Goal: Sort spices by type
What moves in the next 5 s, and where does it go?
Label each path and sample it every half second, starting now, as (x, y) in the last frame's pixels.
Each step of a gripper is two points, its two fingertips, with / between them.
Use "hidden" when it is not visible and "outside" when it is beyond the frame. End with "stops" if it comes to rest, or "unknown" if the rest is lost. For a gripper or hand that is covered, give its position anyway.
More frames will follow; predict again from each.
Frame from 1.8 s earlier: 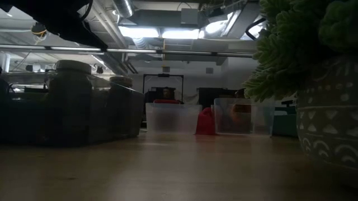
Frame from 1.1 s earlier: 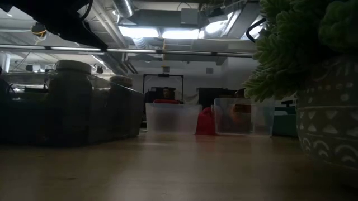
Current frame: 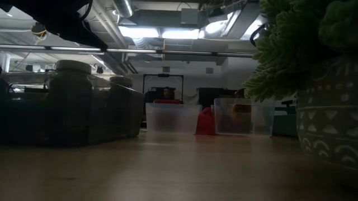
robot's right gripper: (353, 133)/outside (310, 120)/(336, 128) (328, 107)/outside (333, 107)/outside (335, 116)/outside (333, 124)/outside (339, 138)/outside (337, 136)/outside (310, 87)/(332, 89) (289, 52)/(304, 54) (277, 53)/(290, 52)

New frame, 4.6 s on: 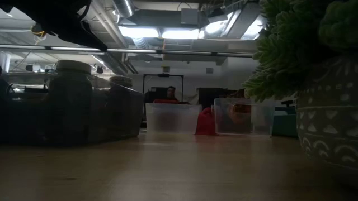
robot's right gripper: (284, 48)/(298, 49) (278, 57)/(290, 55) (282, 75)/(295, 73) (291, 94)/(303, 93) (293, 101)/(307, 101) (292, 102)/(307, 101) (293, 100)/(309, 99) (298, 90)/(310, 85) outside/(347, 52) outside outside

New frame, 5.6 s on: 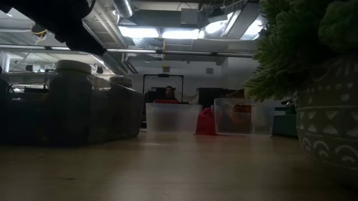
robot's right gripper: outside outside outside outside (312, 6)/(310, 8) (295, 46)/(300, 46) (290, 73)/(298, 74) (289, 82)/(298, 83) (289, 92)/(298, 92) (289, 98)/(301, 98) (294, 98)/(306, 95)

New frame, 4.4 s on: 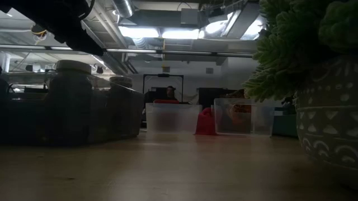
robot's left gripper: (103, 54)/(101, 51) (103, 54)/(101, 51) (104, 52)/(103, 48) (104, 18)/(101, 8) (33, 10)/outside outside outside outside outside outside outside
robot's right gripper: (289, 98)/(301, 97) (292, 98)/(304, 96) (294, 83)/(306, 80) (288, 63)/(300, 60) (286, 60)/(297, 58) (287, 61)/(296, 57) (285, 61)/(293, 57) (286, 63)/(294, 58) stops

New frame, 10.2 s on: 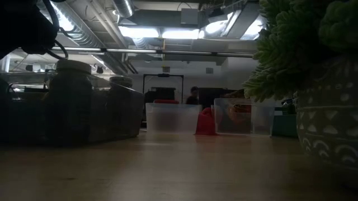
robot's left gripper: outside outside (15, 56)/(30, 42) (59, 56)/(65, 45) (112, 36)/(115, 29) (116, 52)/(115, 41) (104, 57)/(100, 45) (99, 57)/(93, 46) stops
robot's right gripper: (287, 63)/(294, 58) (289, 64)/(296, 58) (296, 49)/(302, 48) (307, 42)/(312, 46) (289, 18)/(290, 24) (293, 15)/(291, 26) (299, 34)/(294, 48) (298, 51)/(294, 64) (310, 36)/(296, 50) (300, 36)/(288, 48) (287, 55)/(278, 64)

